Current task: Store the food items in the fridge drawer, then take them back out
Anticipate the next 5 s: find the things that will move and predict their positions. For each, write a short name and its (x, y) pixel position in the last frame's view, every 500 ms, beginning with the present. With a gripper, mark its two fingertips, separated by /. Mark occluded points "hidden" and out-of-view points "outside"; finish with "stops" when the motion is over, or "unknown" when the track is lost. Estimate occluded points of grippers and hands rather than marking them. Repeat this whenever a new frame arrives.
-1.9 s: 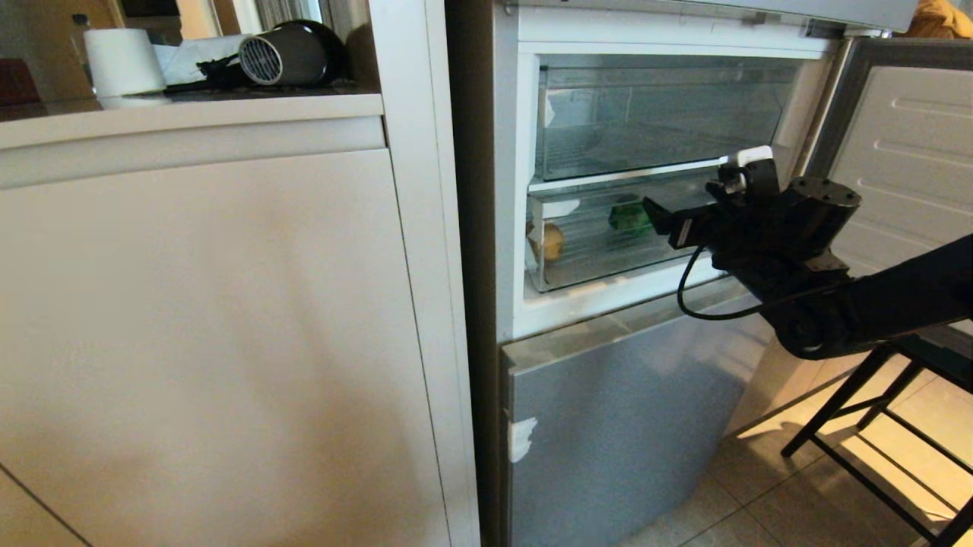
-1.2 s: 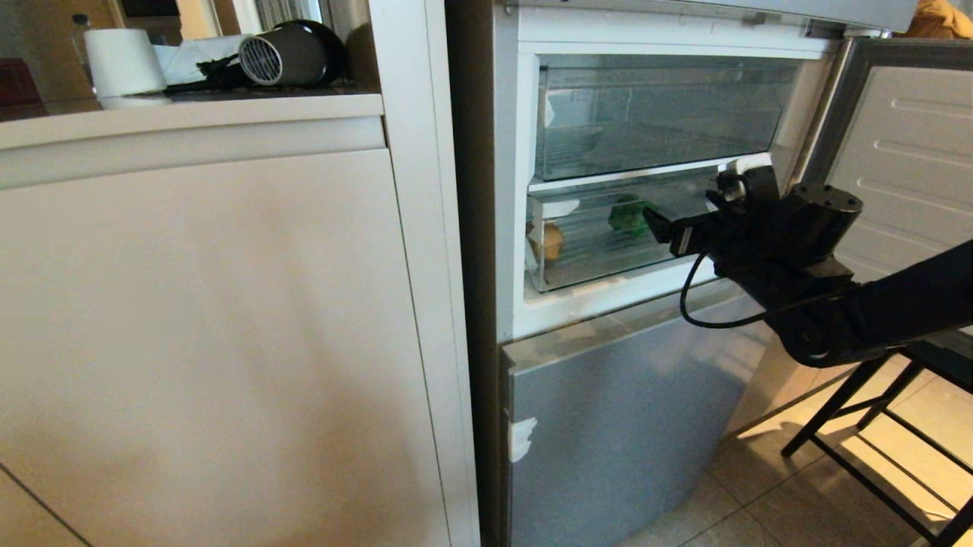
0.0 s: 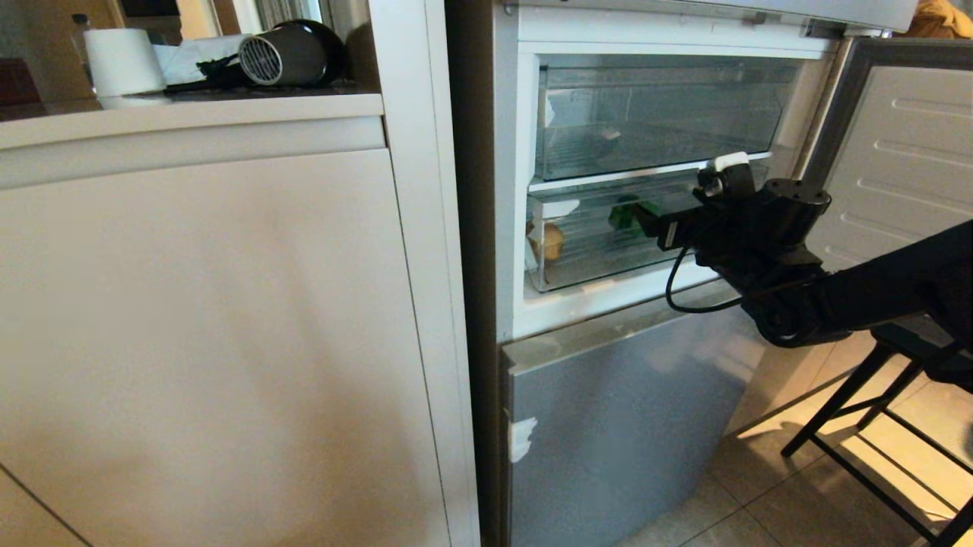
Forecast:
clear plastic fridge drawer: (634, 226) (634, 226) (634, 226) (639, 230) (648, 235) (660, 242) (671, 250) stops
green bell pepper: (632, 214) (632, 214) (632, 214) (638, 216) (649, 221) (667, 230) (679, 238) stops
golden bread roll: (546, 242) (546, 242) (546, 242) (551, 245) (560, 250) (574, 259) (585, 269) stops
robot's right gripper: (639, 201)/(700, 187) (640, 197)/(702, 183) (643, 192)/(706, 178) (649, 196)/(714, 180) (663, 196)/(732, 178) (683, 207)/(756, 188) (712, 214)/(794, 193) (729, 248)/(812, 225) (759, 164)/(841, 152) (818, 211)/(901, 206) outside

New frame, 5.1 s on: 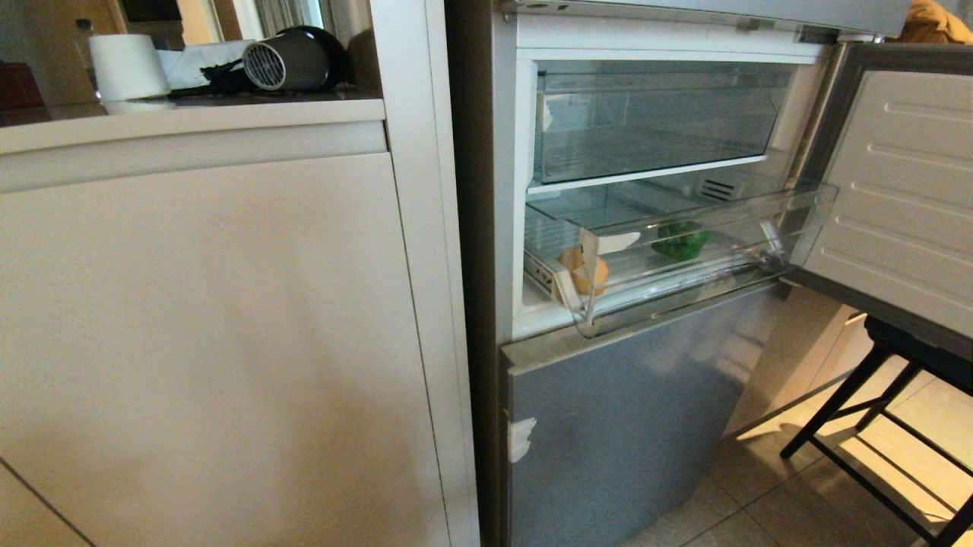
clear plastic fridge drawer: (672, 251) (671, 254) (671, 256) (663, 290) (654, 328) (650, 344) (646, 360) stops
green bell pepper: (681, 239) (680, 241) (680, 244) (670, 275) (660, 310) (656, 325) (652, 339) stops
golden bread roll: (585, 270) (585, 273) (584, 275) (580, 310) (575, 349) (573, 365) (571, 380) stops
robot's right gripper: outside outside outside outside outside outside outside outside outside (829, 382)/(830, 382) (723, 342)/(724, 342)

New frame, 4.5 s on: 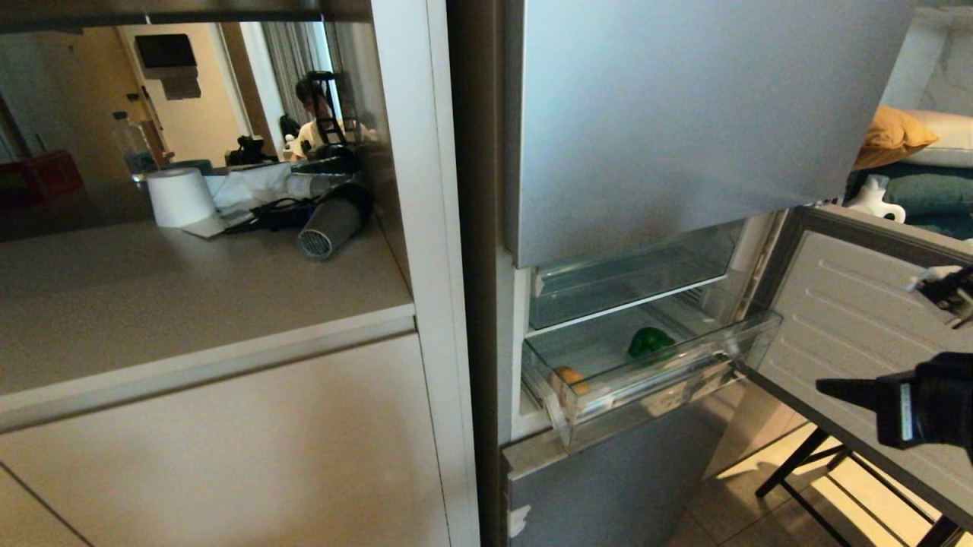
clear plastic fridge drawer: (645, 366) (645, 366) (645, 366) (645, 366) (645, 366) (645, 366) (646, 368) (649, 371) (658, 379) (664, 387) (666, 389)
green bell pepper: (651, 345) (651, 345) (651, 345) (651, 345) (651, 345) (651, 345) (652, 346) (656, 351) (668, 360) (678, 367) (681, 369)
golden bread roll: (570, 386) (570, 386) (570, 386) (570, 386) (570, 386) (570, 386) (572, 387) (576, 392) (586, 404) (593, 414) (594, 416)
robot's right gripper: (820, 378)/(822, 377) (719, 341)/(720, 341) (682, 339)/(683, 339) (663, 324)/(664, 324) (654, 319)/(655, 318) (651, 323)/(652, 323) (661, 335)/(661, 335) (668, 342)/(669, 342) (677, 356)/(678, 356) (689, 366)/(690, 365) (689, 349)/(690, 349)

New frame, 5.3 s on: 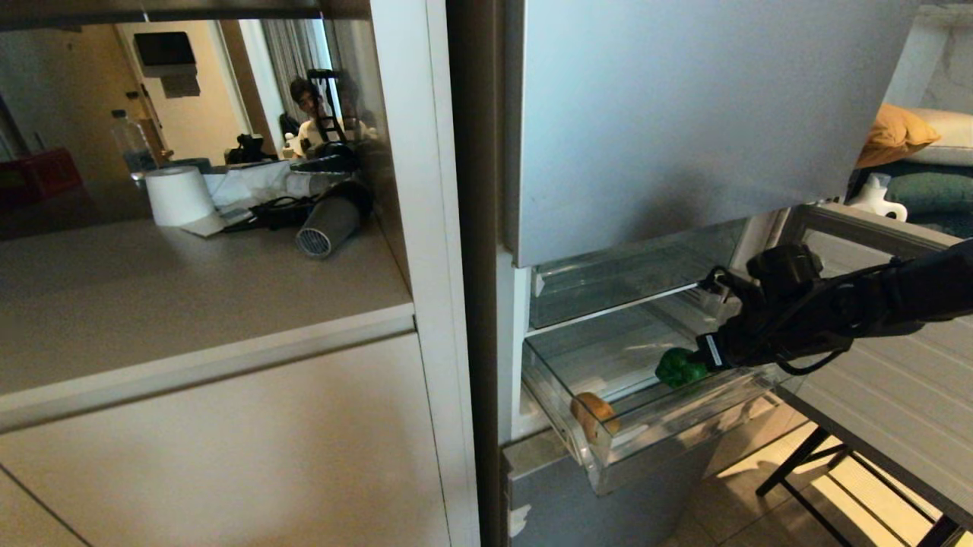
clear plastic fridge drawer: (666, 389) (678, 403) (684, 410) stops
green bell pepper: (681, 369) (697, 383) (705, 389) (705, 389) (705, 389) (705, 389) (705, 389) (705, 389) (705, 389) (705, 390) (703, 397)
golden bread roll: (594, 416) (609, 434) (617, 441) stops
robot's right gripper: (690, 355)/(691, 355) (703, 381)/(705, 380) (721, 394)/(723, 394) (733, 396)/(734, 396) (730, 355)/(731, 355) (795, 334)/(797, 333) outside outside outside outside outside

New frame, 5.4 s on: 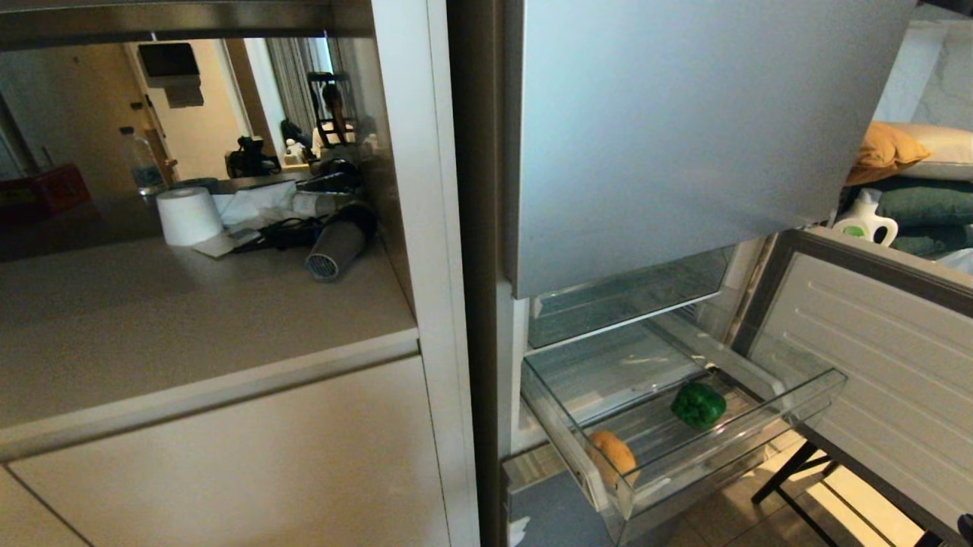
robot's right gripper: outside (971, 530)/outside (964, 532)/(966, 532) (938, 521)/(940, 521) (854, 438)/(856, 438) (794, 408)/(804, 408) (752, 393)/(799, 393) (726, 393)/(781, 391) (710, 393)/(763, 390) (698, 391)/(749, 387) (689, 397)/(736, 392)

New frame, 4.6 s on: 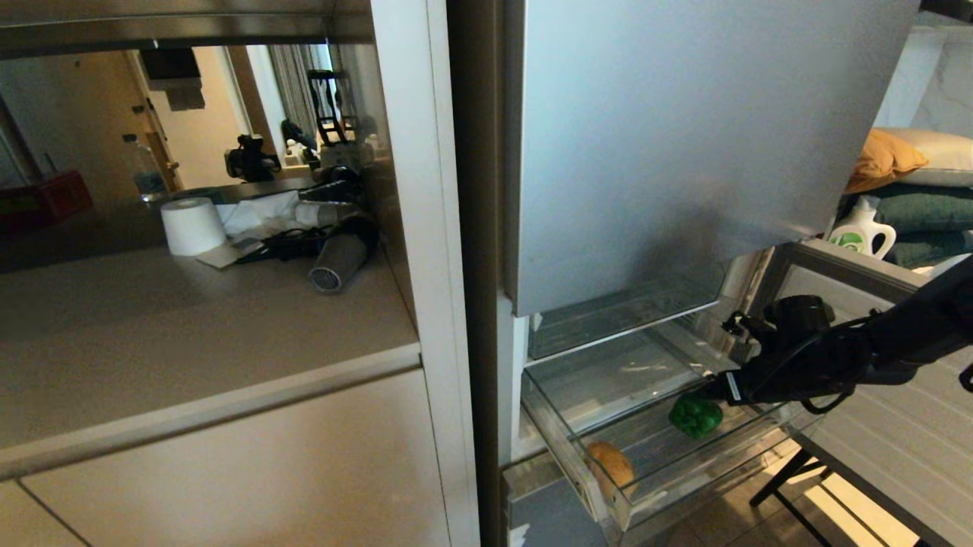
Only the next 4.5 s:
robot's right gripper: (697, 391)/(747, 387) (689, 399)/(735, 394) (687, 392)/(733, 386) (693, 393)/(735, 379) (691, 403)/(729, 384) (686, 410)/(724, 391) (685, 415)/(722, 396) (684, 421)/(720, 404) (683, 426)/(719, 409) (686, 427)/(717, 413)

